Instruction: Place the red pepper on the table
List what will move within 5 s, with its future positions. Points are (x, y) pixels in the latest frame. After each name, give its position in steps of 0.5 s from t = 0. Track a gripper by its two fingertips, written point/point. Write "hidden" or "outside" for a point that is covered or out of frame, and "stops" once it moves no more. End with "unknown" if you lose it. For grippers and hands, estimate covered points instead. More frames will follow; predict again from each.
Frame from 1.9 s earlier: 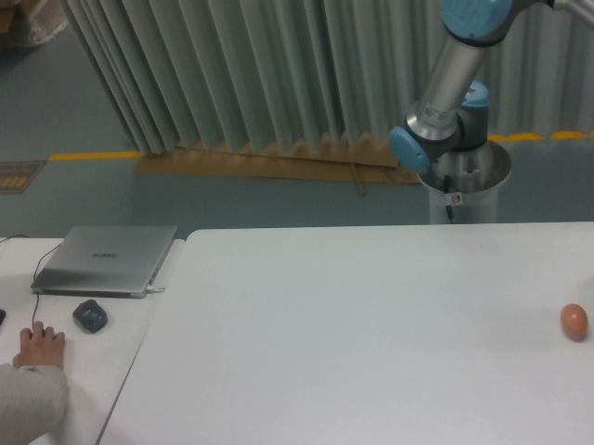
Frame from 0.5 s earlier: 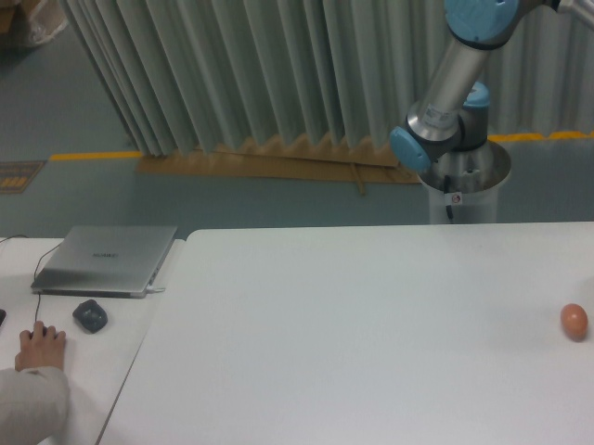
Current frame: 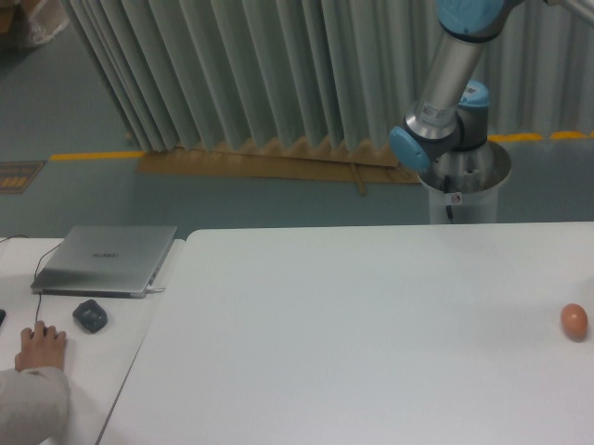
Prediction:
red bell pepper: hidden hidden hidden (559, 302) (534, 327) (536, 338) (537, 349) (542, 351) (546, 356) (541, 375) (524, 439)
gripper: outside outside outside (568, 307)/(554, 284) (542, 343)/(526, 321) (550, 356)/(533, 334) (554, 358)/(533, 332) (554, 358)/(534, 334) (562, 364)/(542, 340) (568, 368)/(537, 332) (571, 368)/(538, 330)

